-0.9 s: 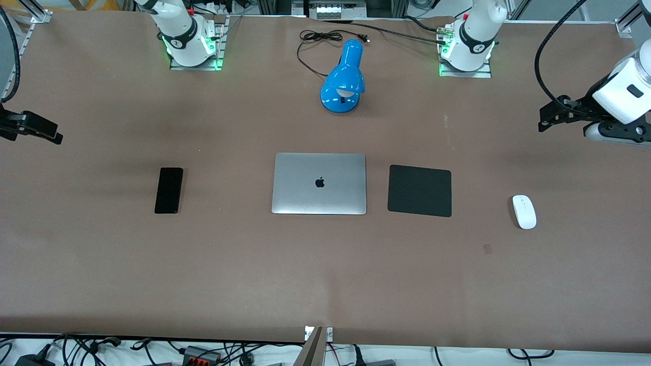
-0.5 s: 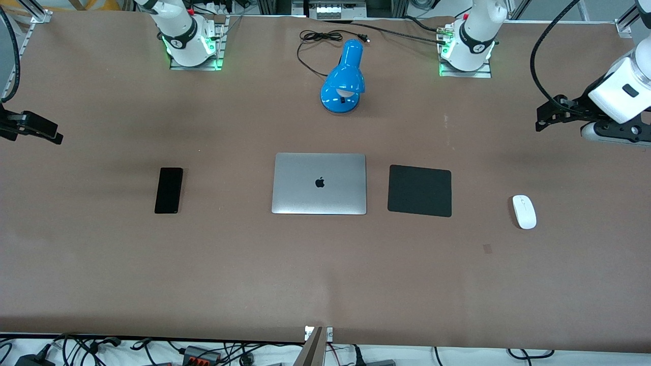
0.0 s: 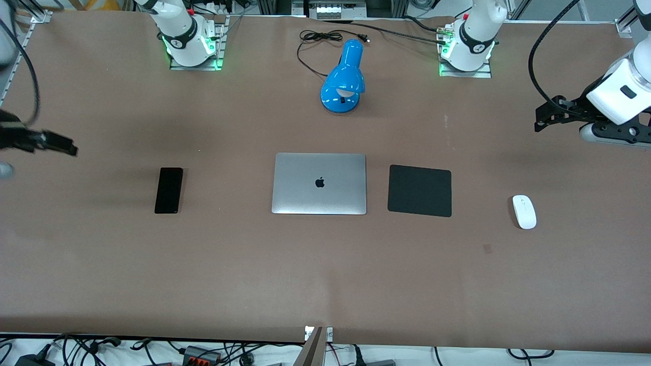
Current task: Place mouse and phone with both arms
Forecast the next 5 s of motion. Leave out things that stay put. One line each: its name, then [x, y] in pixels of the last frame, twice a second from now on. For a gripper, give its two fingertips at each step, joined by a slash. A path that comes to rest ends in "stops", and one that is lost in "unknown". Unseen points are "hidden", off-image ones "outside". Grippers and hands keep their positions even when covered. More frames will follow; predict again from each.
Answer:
white computer mouse: [524, 211] [524, 211] [524, 211] [524, 211] [524, 211] [523, 211] [507, 205] [491, 199] [467, 193] [432, 188] [423, 187]
robot's left gripper: [537, 129]/[578, 133] [538, 141]/[576, 143] [538, 186]/[572, 185] [527, 215]/[557, 214] [515, 214]/[542, 213] [513, 212]/[534, 211] [513, 208]/[530, 207] [506, 196]/[524, 197] [453, 189]/[472, 191] [420, 183]/[437, 185] [414, 184]/[430, 186]
robot's right gripper: [36, 149]/[74, 152] [98, 192]/[129, 193] [141, 198]/[168, 201] [151, 191]/[177, 194] [152, 192]/[178, 193] [156, 189]/[182, 191] [155, 187]/[181, 189] [157, 187]/[183, 188] stops

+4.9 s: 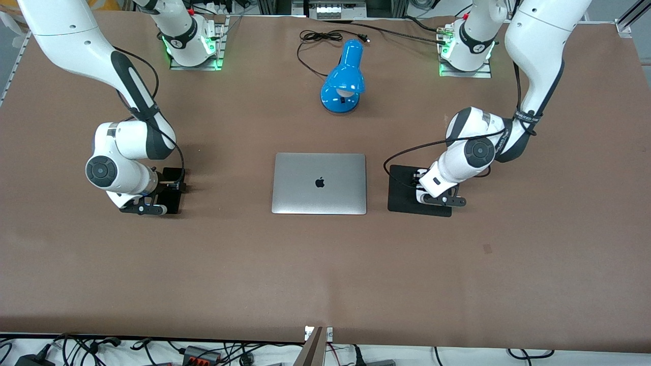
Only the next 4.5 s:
black smartphone: [169, 190] [191, 196] [209, 194] [226, 192] [237, 191] stops
robot's left gripper: [415, 184]/[431, 186] [413, 185]/[430, 186] [411, 184]/[435, 186] [414, 187]/[440, 189] [439, 180]/[470, 181] [493, 162]/[529, 164] [519, 151]/[561, 152] [539, 130]/[579, 131] [543, 120]/[584, 121] [543, 120]/[583, 122]
robot's right gripper: [161, 187]/[181, 189] [188, 193]/[209, 194] [221, 189]/[242, 191] [224, 189]/[245, 190] [223, 193]/[249, 194] [150, 195]/[181, 203] [60, 155]/[96, 165] [13, 135]/[52, 144] [8, 123]/[48, 127] [14, 129]/[54, 132]

